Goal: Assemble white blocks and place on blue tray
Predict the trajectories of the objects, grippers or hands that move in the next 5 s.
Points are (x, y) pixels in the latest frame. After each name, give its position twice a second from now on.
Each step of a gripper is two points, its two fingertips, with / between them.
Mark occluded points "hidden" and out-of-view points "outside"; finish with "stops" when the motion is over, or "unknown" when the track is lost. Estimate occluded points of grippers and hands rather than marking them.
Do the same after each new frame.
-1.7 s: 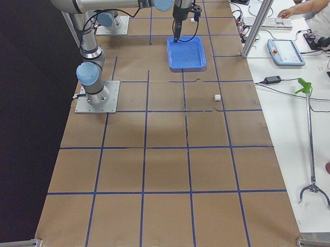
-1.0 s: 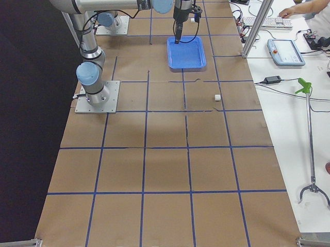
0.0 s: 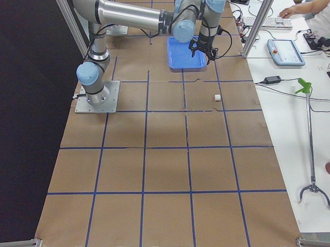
white block: hidden hidden hidden (193, 21) (193, 21) (192, 20) (191, 20) (190, 20) (188, 32) (187, 46) hidden
right gripper: (208, 64)/(193, 57) (215, 74)/(202, 68) (222, 83)/(211, 79) (226, 92)/(216, 89) (223, 97)/(213, 97) (221, 98)/(214, 97) (221, 98)/(214, 97) (220, 98)/(215, 97) (221, 95)/(216, 95) (222, 92)/(218, 92) (212, 81)/(207, 80)
left gripper: outside outside outside (186, 17)/(198, 17) (188, 20)/(198, 19) (188, 20)/(196, 20) (187, 20)/(194, 20) (187, 20)/(193, 20) (186, 31)/(191, 31) (184, 46)/(190, 46) (182, 45)/(190, 45)

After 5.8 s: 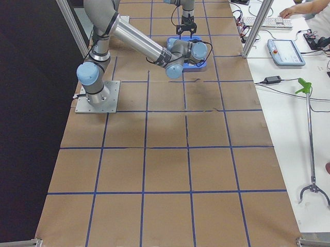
right gripper: (190, 59)/(185, 58) (189, 56)/(184, 55) (188, 53)/(184, 52) (188, 52)/(183, 51) (188, 51)/(183, 51) (188, 51)/(183, 51) (188, 51)/(183, 51) (188, 51)/(183, 50) (188, 51)/(183, 50) (189, 51)/(182, 50) (190, 49)/(182, 48)

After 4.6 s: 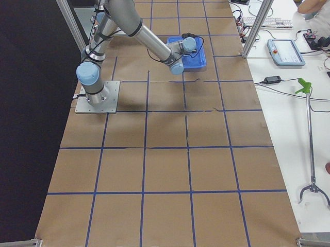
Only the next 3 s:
right gripper: (189, 51)/(181, 50) (190, 49)/(182, 47) (192, 47)/(182, 44) (188, 47)/(182, 42) (184, 47)/(183, 40) (180, 46)/(182, 39) (177, 45)/(179, 37)

